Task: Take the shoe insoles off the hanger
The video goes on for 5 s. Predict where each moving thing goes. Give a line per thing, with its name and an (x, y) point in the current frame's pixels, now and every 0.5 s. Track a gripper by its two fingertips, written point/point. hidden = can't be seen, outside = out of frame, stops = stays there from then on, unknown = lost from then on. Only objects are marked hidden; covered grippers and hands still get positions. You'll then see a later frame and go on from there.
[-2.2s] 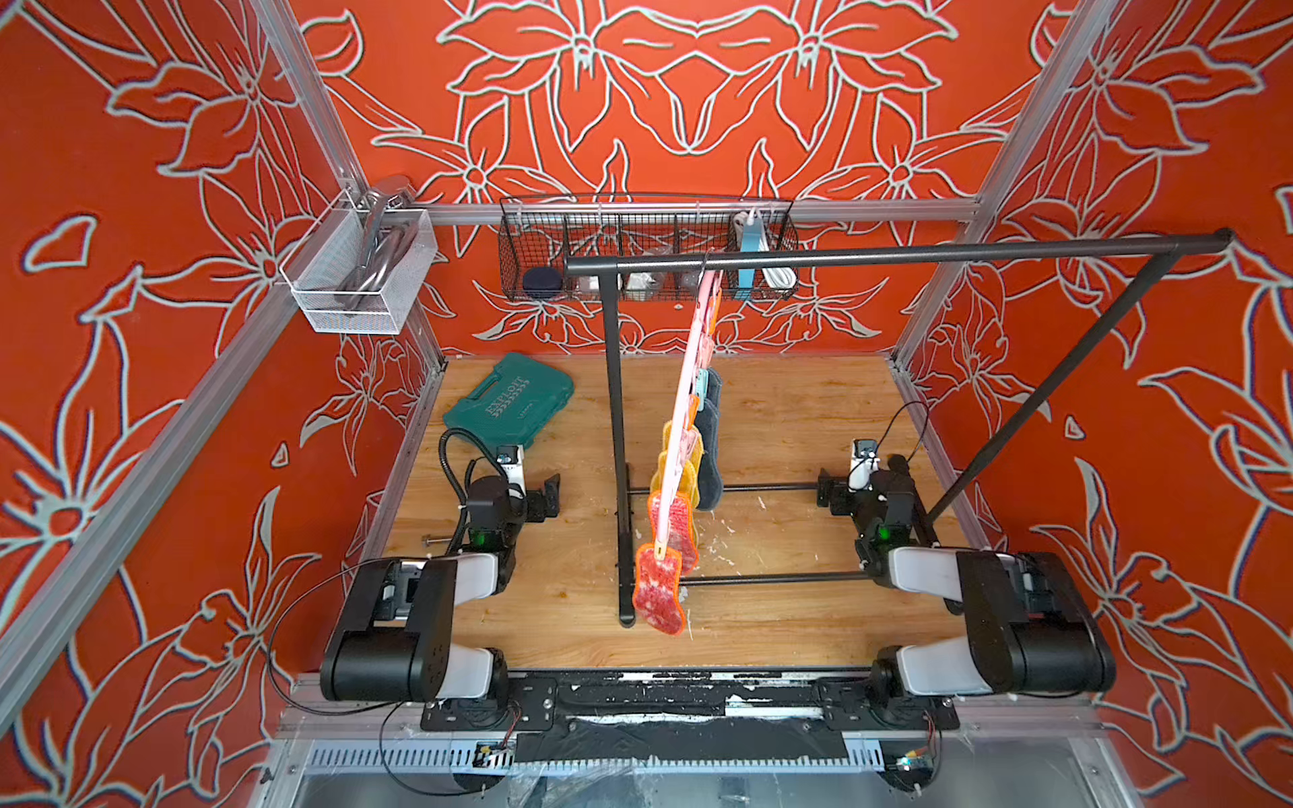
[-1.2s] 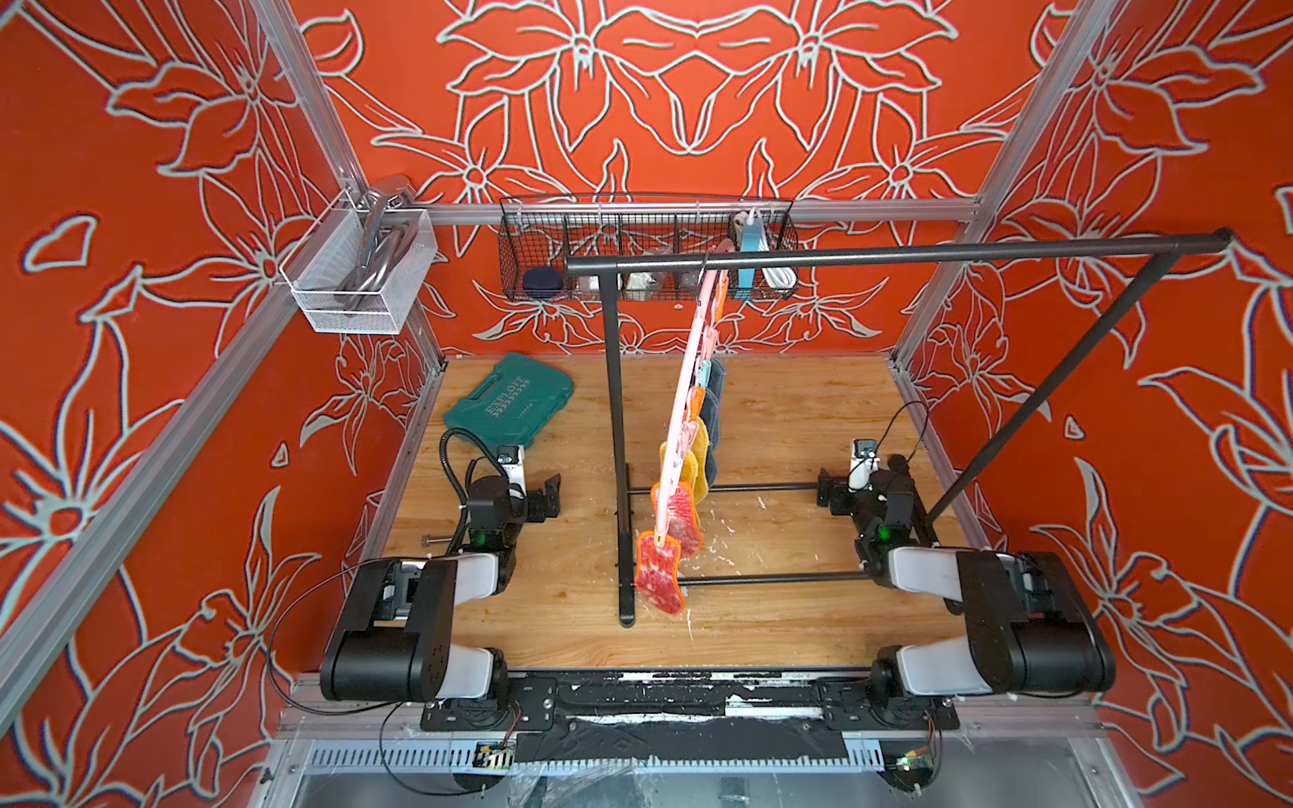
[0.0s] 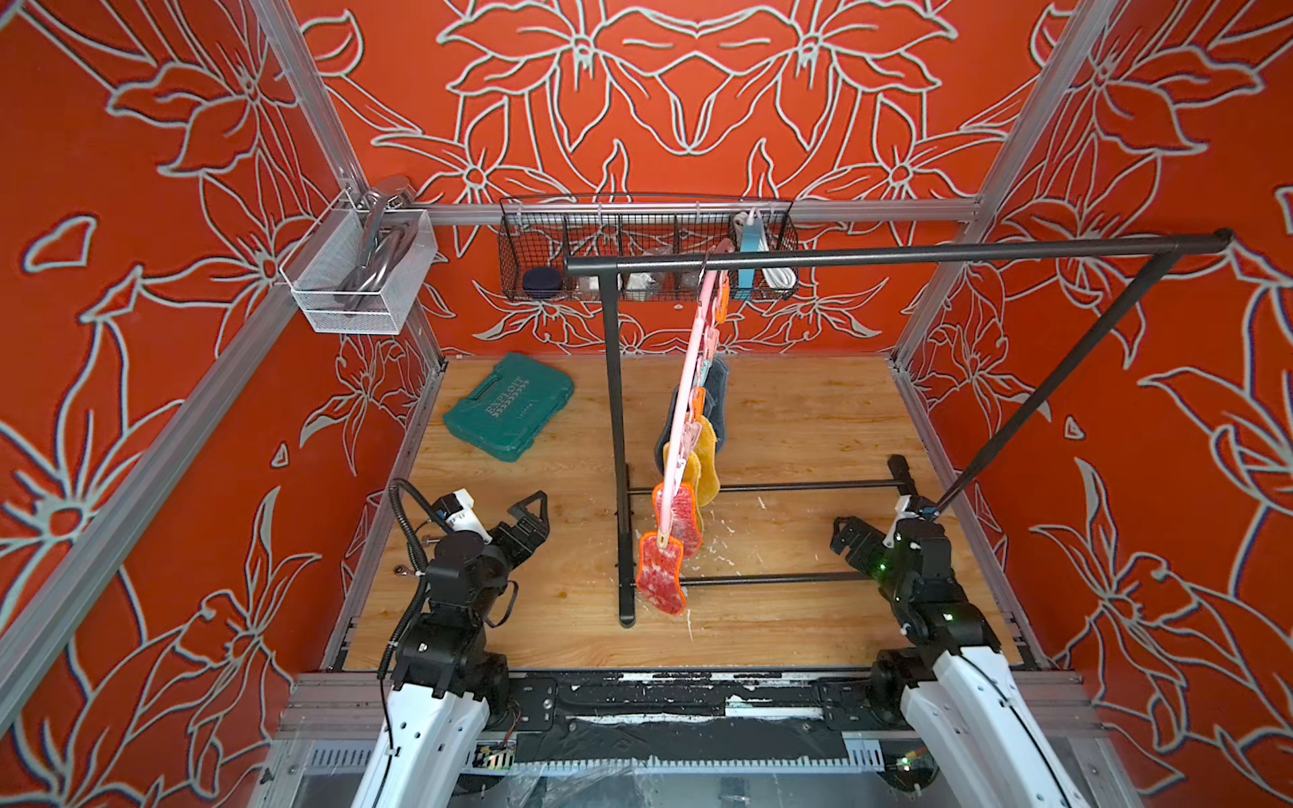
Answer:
black clothes rack: (848, 414) (853, 417) (877, 432) (877, 432) (877, 432) (870, 428) (810, 394) (746, 359) (733, 351) stops
pink clip hanger: (689, 396) (691, 398) (703, 400) (701, 409) (699, 407) (704, 409) (663, 378) (617, 341) (630, 352) (625, 344) (619, 332)
red patterned insole: (659, 574) (660, 583) (668, 577) (675, 593) (673, 583) (685, 593) (657, 555) (623, 505) (659, 532) (667, 510) (678, 482)
red patterned insole: (677, 521) (674, 529) (681, 522) (684, 533) (681, 524) (692, 536) (657, 505) (615, 461) (653, 484) (654, 469) (653, 450)
yellow insole: (683, 481) (677, 485) (687, 479) (687, 488) (687, 483) (698, 491) (658, 463) (610, 424) (643, 446) (640, 439) (634, 432)
yellow insole: (699, 461) (685, 456) (698, 456) (695, 461) (692, 453) (703, 464) (663, 437) (612, 398) (634, 417) (626, 412) (615, 409)
dark blue insole: (685, 432) (700, 449) (690, 437) (702, 452) (683, 430) (702, 438) (653, 414) (597, 380) (638, 406) (622, 401) (594, 396)
dark blue insole: (713, 400) (707, 409) (710, 404) (709, 411) (699, 400) (705, 409) (660, 385) (607, 354) (622, 371) (599, 374) (574, 377)
robot's left gripper: (507, 525)/(541, 497) (563, 559)/(599, 533) (552, 549)/(592, 523) (548, 554)/(590, 528) (544, 552)/(585, 526) (536, 552)/(579, 526) (529, 552)/(572, 525) (529, 555)/(572, 527) (532, 563)/(575, 536) stops
robot's right gripper: (838, 521)/(881, 547) (808, 539)/(849, 570) (807, 546)/(844, 586) (835, 571)/(879, 615) (815, 581)/(854, 625) (772, 564)/(800, 605) (715, 520)/(731, 560) (685, 489)/(700, 529) (718, 509)/(751, 545) (784, 517)/(831, 538) (866, 499)/(911, 532)

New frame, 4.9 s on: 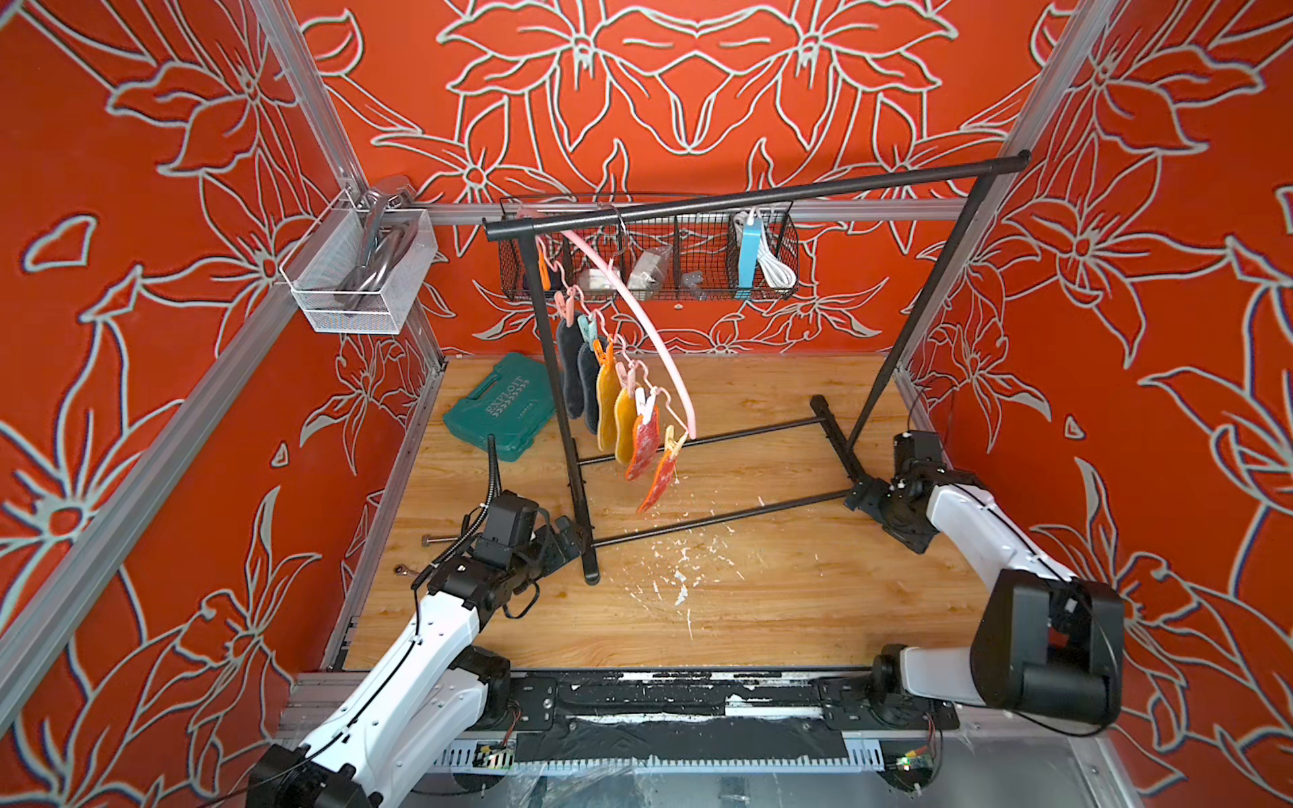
black clothes rack: (733, 351) (733, 351) (719, 351) (715, 351) (720, 349) (742, 347) (759, 343) (743, 333) (729, 329) stops
pink clip hanger: (616, 333) (630, 329) (588, 315) (590, 322) (604, 324) (619, 310) (625, 291) (602, 275) (586, 261) (600, 257) (588, 263)
red patterned insole: (661, 479) (750, 497) (689, 448) (689, 476) (682, 491) (671, 469) (651, 453) (585, 446) (529, 418) (537, 408) (527, 415)
red patterned insole: (642, 444) (697, 473) (653, 426) (652, 453) (650, 461) (648, 438) (647, 423) (597, 412) (554, 389) (572, 392) (563, 401)
yellow insole: (626, 426) (665, 454) (628, 420) (627, 436) (624, 439) (624, 408) (631, 381) (599, 377) (572, 370) (594, 376) (581, 379)
yellow insole: (608, 402) (640, 436) (604, 408) (600, 421) (604, 419) (612, 384) (626, 358) (609, 354) (591, 353) (612, 364) (598, 358)
dark blue insole: (590, 388) (612, 428) (582, 400) (578, 409) (584, 404) (598, 374) (625, 352) (625, 348) (614, 345) (638, 360) (617, 350)
dark blue insole: (570, 370) (590, 408) (556, 386) (552, 397) (566, 384) (588, 347) (620, 324) (627, 324) (631, 329) (667, 343) (644, 333)
robot's left gripper: (537, 561)/(580, 534) (538, 563)/(580, 536) (539, 562)/(581, 534) (537, 561)/(579, 533) (537, 562)/(579, 534) (538, 560)/(579, 532) (539, 563)/(581, 535) (540, 560)/(581, 533) (541, 560)/(582, 533) (538, 529)/(578, 506) (514, 500)/(563, 483)
robot's right gripper: (854, 504)/(901, 536) (859, 473)/(897, 504) (849, 485)/(875, 509) (845, 489)/(875, 510) (839, 478)/(873, 499) (859, 488)/(883, 509) (861, 492)/(879, 514) (832, 479)/(846, 502) (832, 494)/(856, 523) (832, 485)/(863, 506) (796, 492)/(823, 493)

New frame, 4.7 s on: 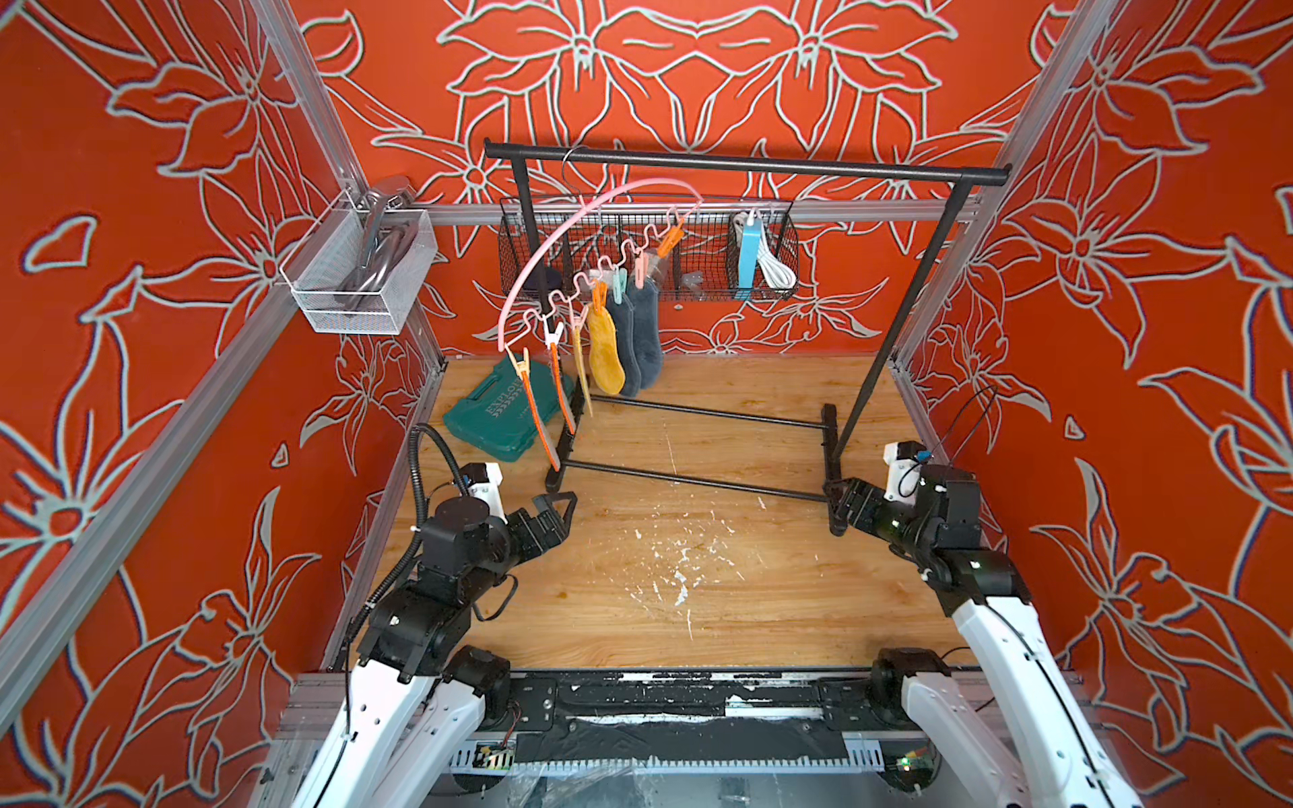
pink clip hanger: (592, 263) (586, 263) (594, 261) (590, 261) (589, 259) (589, 259) (595, 259) (594, 260) (594, 259) (590, 266) (578, 285)
red patterned insole: (537, 420) (519, 412) (554, 432) (545, 427) (541, 421) (539, 421) (538, 419) (528, 413) (527, 414) (552, 425) (585, 436)
yellow insole: (580, 372) (582, 384) (594, 378) (581, 376) (580, 370) (577, 366) (583, 368) (580, 370) (579, 369) (586, 370) (562, 402)
yellow insole: (602, 349) (596, 364) (612, 351) (598, 355) (596, 350) (593, 348) (600, 355) (602, 355) (603, 352) (601, 351) (579, 366)
dark blue insole: (644, 333) (644, 333) (642, 323) (634, 329) (637, 327) (637, 327) (643, 329) (641, 332) (644, 334) (638, 328) (605, 326)
robot's left gripper: (526, 517)/(569, 497) (507, 509)/(558, 491) (493, 512)/(535, 480) (487, 525)/(517, 482) (489, 537)/(519, 493) (490, 537)/(519, 494) (493, 532)/(522, 491) (495, 531)/(525, 491) (493, 534)/(524, 493) (503, 518)/(531, 486) (532, 492)/(560, 473)
robot's right gripper: (824, 485)/(855, 499) (778, 491)/(803, 480) (687, 509)/(709, 471) (600, 466)/(624, 425) (554, 432)/(578, 396) (522, 419)/(546, 389) (538, 415)/(543, 410) (521, 400)/(538, 384) (505, 390)/(520, 379) (546, 413)/(547, 412) (573, 412)/(574, 411)

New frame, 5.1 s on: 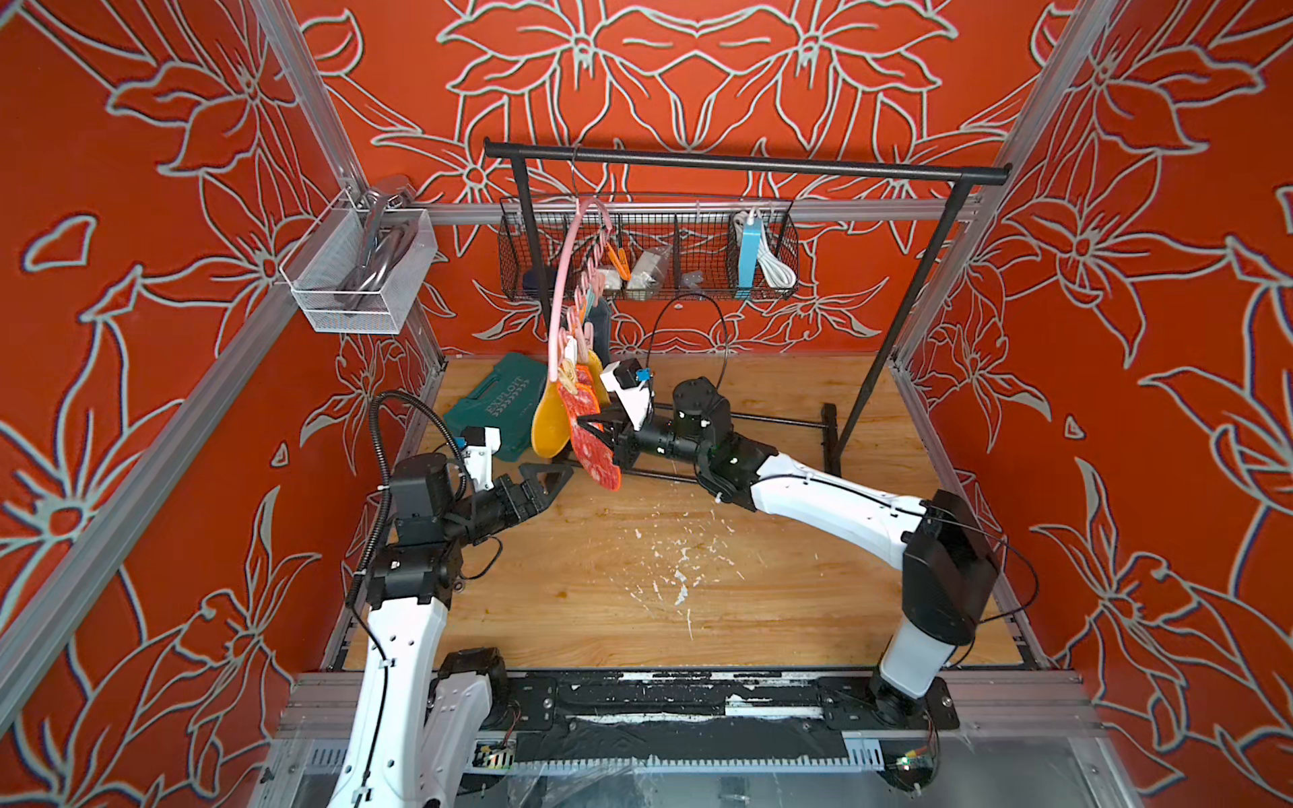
red patterned insole: (592, 440) (604, 450) (608, 454) (600, 458) (595, 463) (597, 469) (599, 472) (600, 473) (600, 474) (619, 492) (629, 503)
yellow insole: (552, 416) (598, 374) (582, 396) (599, 386) (600, 372) (598, 383) stops
yellow insole: (572, 376) (616, 366) (594, 374) (604, 370) (605, 360) (598, 353) stops
dark blue insole: (592, 343) (620, 343) (600, 343) (608, 342) stops
dark blue insole: (600, 327) (626, 329) (604, 325) (612, 325) (613, 320) stops
robot's left gripper: (539, 487)/(567, 472) (574, 476)/(598, 482) (601, 489)/(609, 494) (592, 487)/(608, 497) (603, 496)/(604, 497) (606, 500)/(607, 501) (608, 502)/(609, 503) (609, 503)/(610, 504) (609, 506)/(610, 507) (626, 523)/(627, 524) (634, 536)/(635, 537)
robot's right gripper: (577, 421)/(578, 420) (591, 437)/(592, 436) (590, 443)/(590, 442) (586, 438)/(586, 438) (580, 437)/(582, 431) (584, 392)/(588, 371) (568, 381)/(582, 359) (561, 365)/(568, 358) (560, 361)/(564, 358) (560, 360)/(564, 357) (571, 378)/(583, 366)

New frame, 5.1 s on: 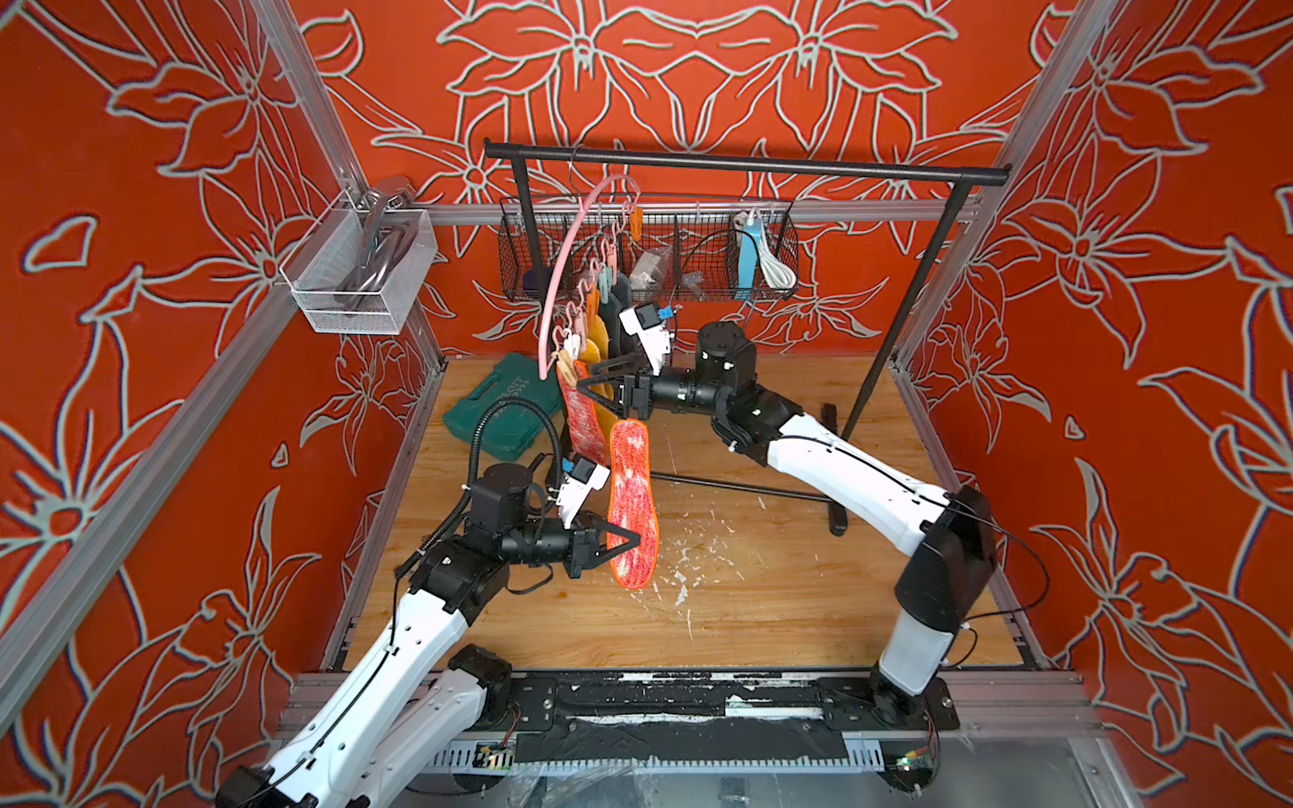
red patterned insole: (630, 505) (640, 519) (646, 541) (642, 541) (637, 541) (632, 541) (638, 547) (594, 586) (568, 584) stops
red patterned insole: (582, 414) (572, 398) (576, 406) (574, 405) (572, 403) (570, 402) stops
robot's left gripper: (635, 537)/(636, 538) (642, 555)/(643, 556) (641, 582)/(642, 584) (632, 587)/(633, 590) (634, 589)/(635, 592) (629, 574)/(631, 583) (577, 514)/(616, 563) (504, 496)/(564, 518) stops
robot's right gripper: (580, 384)/(593, 370) (643, 432)/(658, 404) (694, 520)/(713, 474) (693, 569)/(694, 517) (643, 561)/(646, 526) (639, 530)/(639, 529) (642, 540)/(643, 539) (599, 569)/(599, 569) (572, 569)/(576, 567) (563, 571)/(592, 560) (614, 561)/(652, 542)

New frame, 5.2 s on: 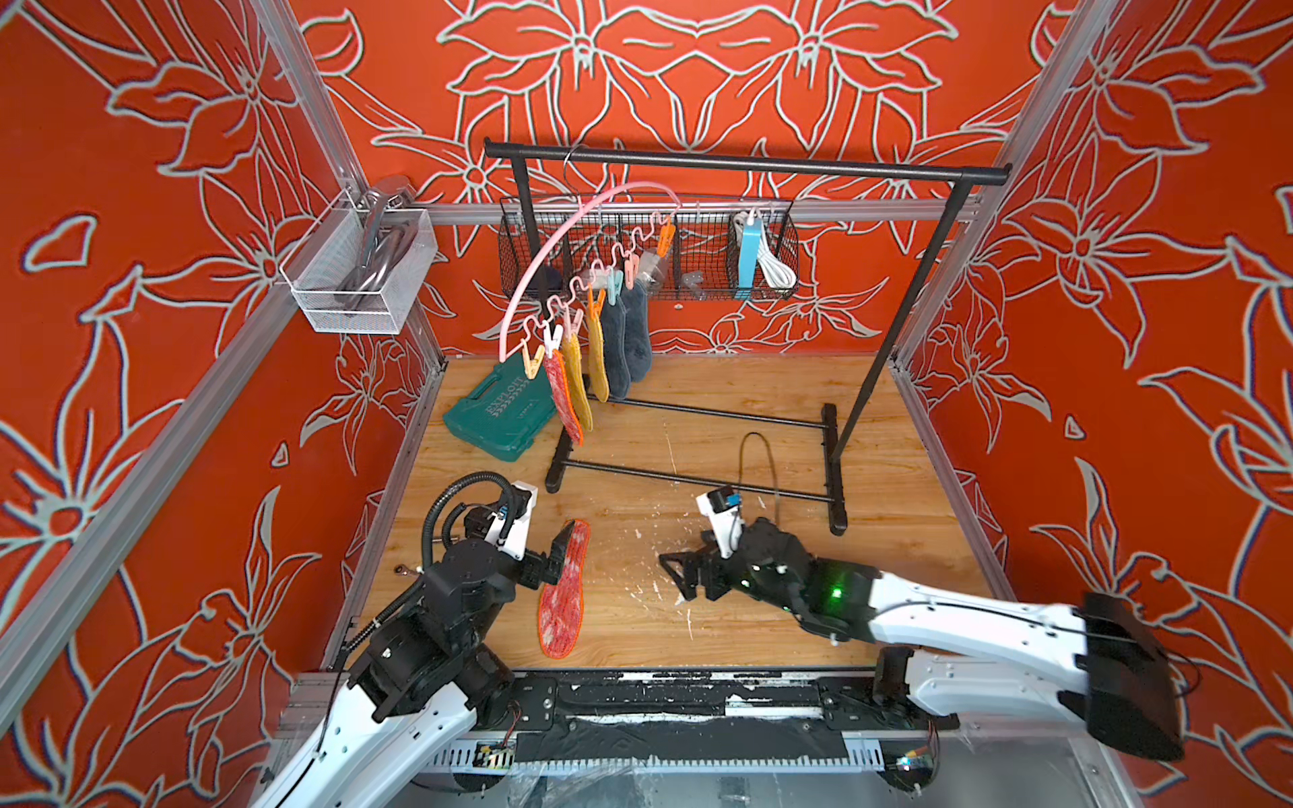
yellow insole: (576, 384) (577, 383) (578, 382) (576, 387) (579, 381) (578, 385) (579, 386) (581, 386) (577, 388) (565, 394) (554, 400)
robot's left gripper: (509, 500)/(568, 522) (520, 502)/(576, 526) (521, 503)/(575, 528) (531, 508)/(583, 535) (524, 496)/(579, 511) (526, 476)/(578, 478) stops
robot's right gripper: (661, 558)/(701, 537) (738, 558)/(782, 532) (762, 551)/(811, 525) (772, 533)/(824, 516) (729, 497)/(777, 478) (695, 494)/(738, 470) (659, 476)/(698, 450) (635, 456)/(669, 430) (590, 426)/(611, 397) (554, 406)/(566, 390) (562, 415)/(563, 413)

